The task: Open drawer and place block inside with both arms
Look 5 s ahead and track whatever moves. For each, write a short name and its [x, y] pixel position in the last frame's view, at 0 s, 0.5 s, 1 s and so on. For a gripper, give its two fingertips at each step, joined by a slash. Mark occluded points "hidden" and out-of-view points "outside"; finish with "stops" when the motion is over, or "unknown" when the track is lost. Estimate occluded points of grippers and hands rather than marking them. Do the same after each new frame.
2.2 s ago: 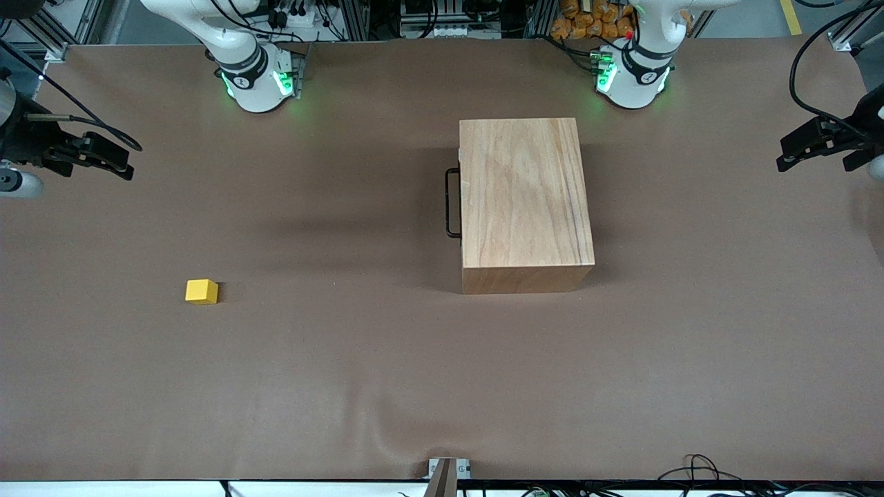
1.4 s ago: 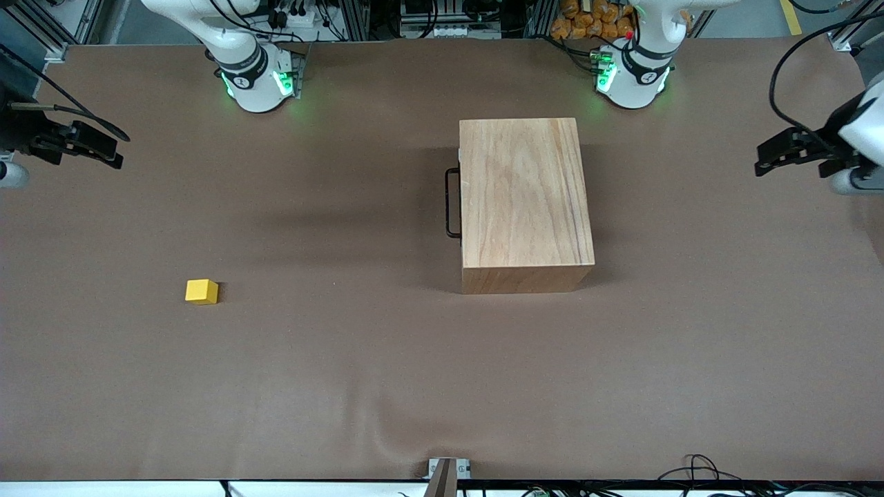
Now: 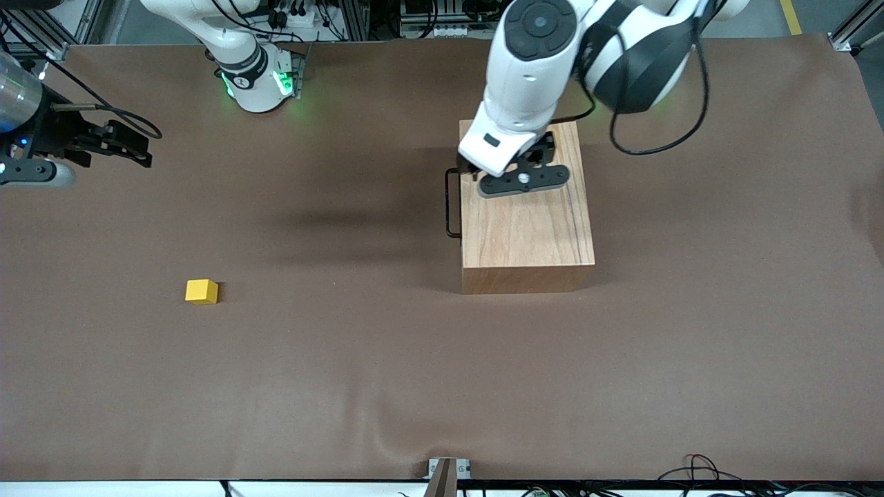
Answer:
wooden drawer with black handle: [517, 203] [517, 203] [517, 203] [517, 203] [517, 203] [516, 203] [513, 203] [510, 203] [506, 203] [497, 203] [490, 203]
robot's left gripper: [474, 175]/[524, 168] [423, 179]/[467, 170] [403, 192]/[444, 183] [406, 199]/[445, 194] [408, 201]/[446, 197] [410, 201]/[448, 197] [412, 202]/[448, 199] [409, 203]/[446, 200] [396, 201]/[433, 200] [387, 200]/[425, 200] [381, 200]/[419, 201]
robot's right gripper: [93, 162]/[149, 162] [100, 161]/[155, 160] [98, 172]/[152, 172] [118, 182]/[171, 181] [127, 186]/[179, 184] [130, 192]/[182, 190] [145, 202]/[196, 200] [161, 218]/[208, 215] [161, 251]/[208, 243] [159, 281]/[201, 273] [173, 300]/[211, 295]

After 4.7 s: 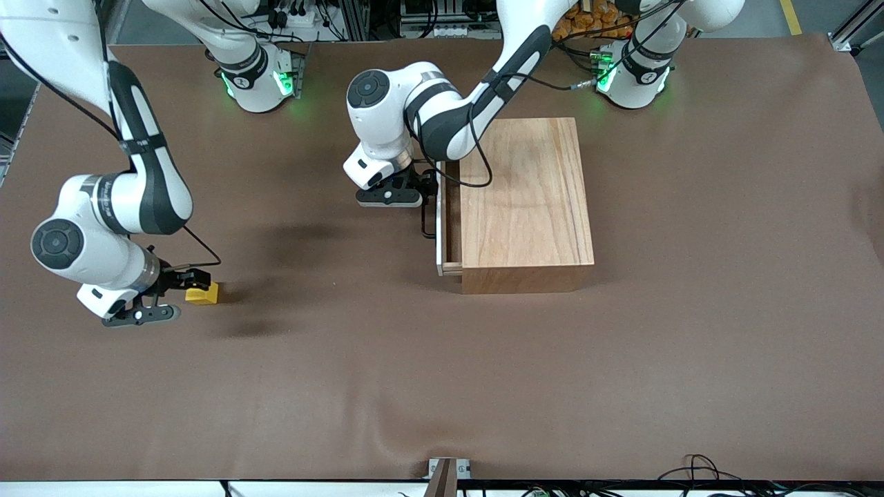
yellow block: [202, 291] [202, 291] [202, 291] [200, 292] [184, 277] [178, 259] [183, 237] [199, 224] [223, 212] [268, 205] [353, 189]
wooden drawer with black handle: [495, 203] [486, 203] [476, 203] [468, 203] [461, 203] [454, 203] stops
robot's left gripper: [386, 200]/[423, 200] [377, 199]/[415, 200] [368, 197]/[406, 200] [361, 194]/[399, 198] [354, 193]/[392, 198] [342, 188]/[381, 196] [332, 180]/[370, 189] [333, 182]/[374, 189] [373, 178]/[420, 182] [437, 185]/[488, 187] [511, 198]/[567, 199]
robot's right gripper: [164, 292]/[204, 287] [177, 301]/[215, 296] [180, 295]/[211, 291] [190, 296]/[211, 292] [169, 284]/[191, 277] [166, 259]/[187, 250] [172, 242]/[194, 234] [190, 228]/[214, 222] [209, 217]/[233, 212] [253, 207]/[278, 205] [340, 188]/[366, 188]

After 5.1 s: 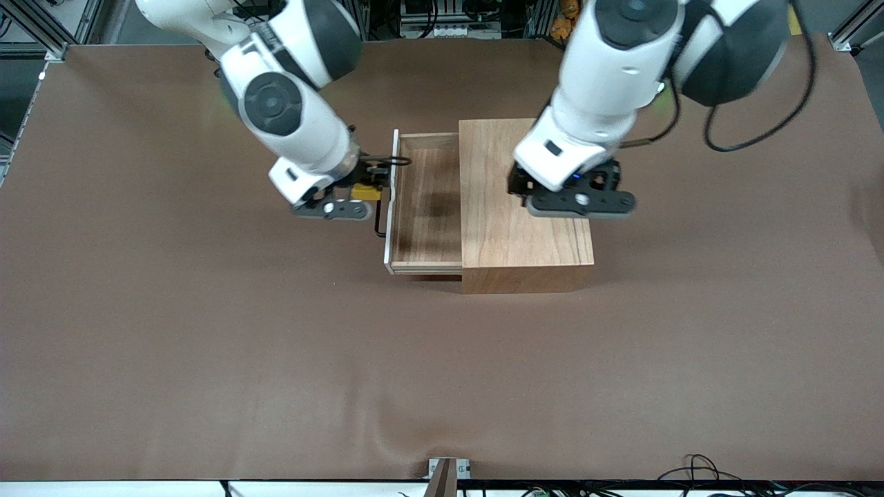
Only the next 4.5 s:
yellow block: [366, 186] [417, 189] [423, 196] [429, 203] stops
robot's left gripper: [524, 202]/[580, 204] [608, 230]/[665, 235] [679, 216]/[738, 222] [717, 164]/[780, 168] [722, 131]/[787, 133] [768, 158]/[833, 156] [786, 163]/[851, 161] stops
robot's right gripper: [353, 184]/[379, 185] [406, 189]/[431, 189] [419, 199]/[442, 198] [413, 204]/[450, 203] [377, 196]/[420, 196] [254, 215]/[298, 207] [155, 215]/[197, 203] [98, 188]/[151, 176] [70, 165]/[127, 160] [62, 159]/[121, 156]

